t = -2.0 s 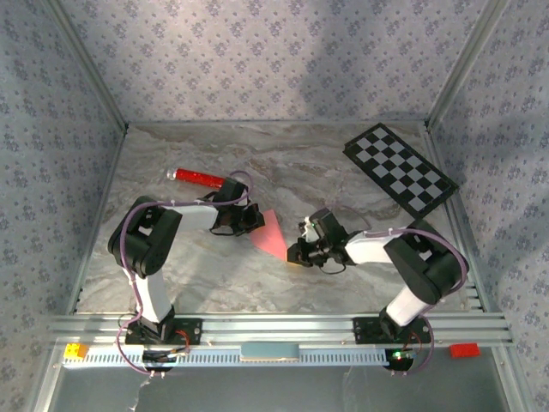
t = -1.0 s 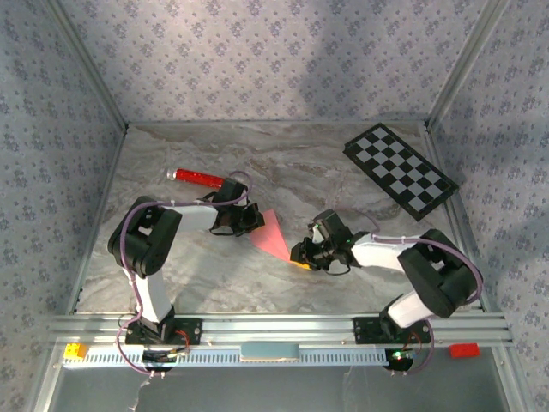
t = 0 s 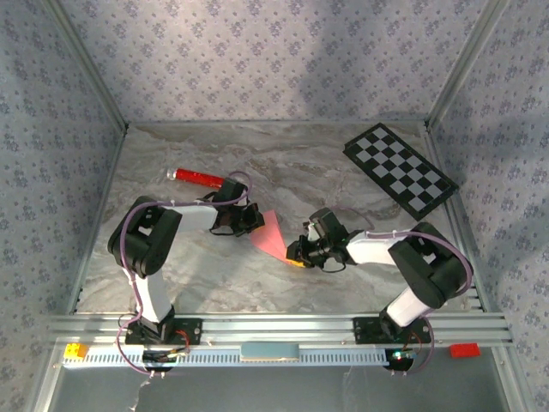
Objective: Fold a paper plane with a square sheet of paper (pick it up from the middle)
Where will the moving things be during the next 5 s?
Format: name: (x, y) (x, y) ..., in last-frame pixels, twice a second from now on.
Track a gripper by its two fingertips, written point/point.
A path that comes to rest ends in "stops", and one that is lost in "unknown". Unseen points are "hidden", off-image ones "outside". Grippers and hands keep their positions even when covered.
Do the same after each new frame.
pink folded paper: (270, 235) (270, 235) (275, 231) (292, 219) (305, 207) (313, 198) (322, 196) (313, 207) (303, 217) (299, 222) (294, 226)
robot's left gripper: (263, 225)/(263, 225) (263, 225)/(264, 225) (258, 219)/(267, 213) (244, 211)/(255, 205) (231, 208)/(244, 202) (224, 211)/(239, 204) (221, 213)/(237, 205) (217, 213)/(233, 204) (209, 213)/(225, 203) (210, 214)/(226, 204) (219, 218)/(233, 209)
robot's right gripper: (286, 258)/(290, 260) (285, 253)/(287, 254) (289, 249)/(289, 249) (305, 241)/(305, 241) (317, 233)/(318, 233) (327, 232)/(327, 231) (341, 225)/(341, 225) (326, 231)/(326, 231) (302, 251)/(303, 249) (284, 246)/(293, 240) (301, 238)/(303, 238)

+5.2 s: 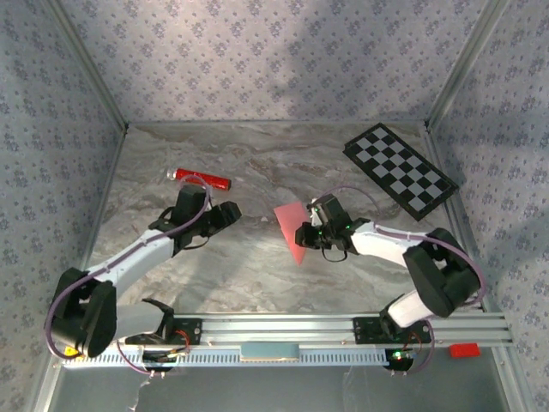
pink folded paper: (293, 228) (287, 232) (282, 236) stops
robot's left gripper: (225, 221)/(238, 212) (234, 220)/(246, 212) (253, 222)/(259, 217) (261, 224)/(266, 220) (268, 225)/(272, 222) (267, 233)/(270, 231) (266, 234)/(269, 232) (266, 234)/(269, 232) (266, 234)/(269, 232) (266, 234)/(269, 232) (259, 228)/(269, 223)
robot's right gripper: (296, 239)/(297, 239) (291, 243)/(292, 243) (275, 252)/(277, 253) (283, 238)/(285, 240) (297, 236)/(301, 239) (294, 237)/(301, 242) (290, 237)/(297, 243) (286, 232)/(292, 237) (284, 231)/(289, 235) (284, 231)/(286, 233) (287, 230)/(287, 230)

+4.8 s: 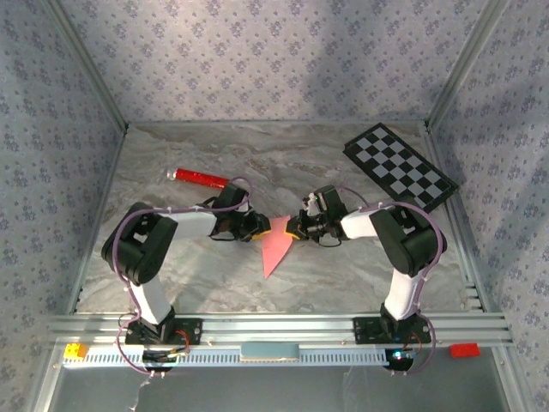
pink folded paper: (277, 241) (284, 235) (290, 230) stops
robot's left gripper: (263, 234)/(270, 230) (257, 221)/(267, 217) (274, 242)/(286, 248) (276, 247)/(286, 255) (276, 248)/(284, 254) (276, 251)/(281, 254) (276, 250)/(280, 253) (278, 251)/(278, 252) (277, 252)/(277, 252) (282, 253)/(282, 253) (283, 252)/(283, 252)
robot's right gripper: (285, 231)/(285, 231) (295, 228)/(295, 228) (300, 223)/(300, 224) (300, 224)/(300, 224) (300, 224)/(300, 224) (301, 223)/(301, 224) (301, 223)/(301, 224) (301, 223)/(301, 224) (302, 221)/(305, 226) (315, 218)/(320, 224) (320, 223)/(325, 228)

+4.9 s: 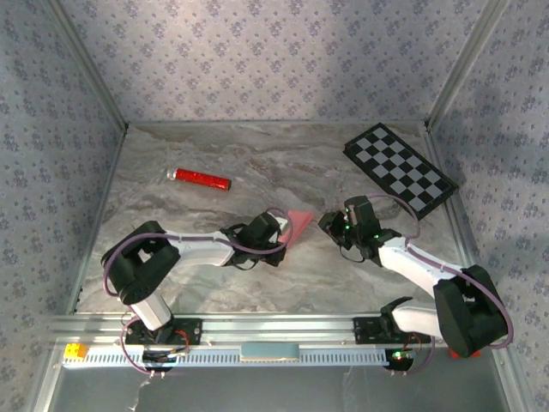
robot's right gripper: (321, 223)/(326, 228) (309, 229)/(313, 232) (297, 232)/(298, 232) (294, 232)/(295, 233) stops

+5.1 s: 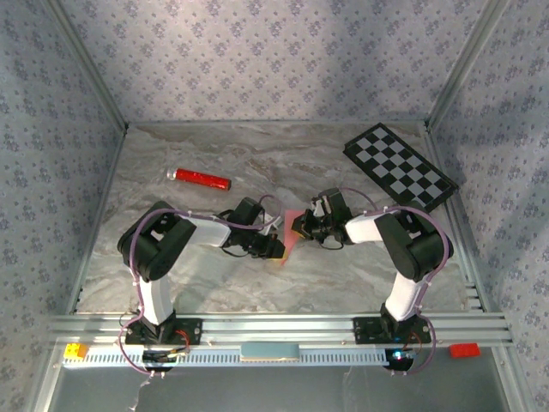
robot's left gripper: (285, 258)/(286, 258) (285, 259)/(285, 259) (278, 265)/(281, 265) (283, 248)/(285, 248) (294, 241)/(294, 241) (296, 241)/(296, 241) (295, 243)/(295, 243) (294, 247)/(294, 246) (292, 254)/(292, 254) (287, 263)/(287, 263) (280, 274)/(280, 274)

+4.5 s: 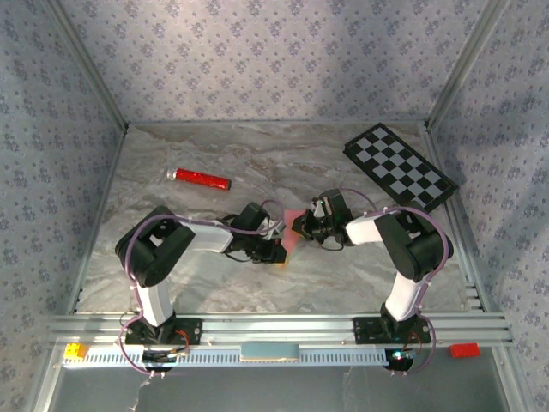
robot's left gripper: (287, 263)/(287, 263) (280, 274)/(280, 274) (287, 238)/(287, 238) (291, 236)/(291, 236) (293, 241)/(293, 241) (291, 244)/(291, 244) stops
robot's right gripper: (292, 229)/(293, 230) (292, 229)/(293, 230) (292, 229)/(293, 230) (292, 229)/(293, 230) (292, 229)/(293, 229) (299, 226)/(300, 228) (294, 228)/(295, 228) (295, 226)/(296, 227) (312, 208)/(313, 210) (313, 196)/(315, 198) (300, 213)/(301, 214)

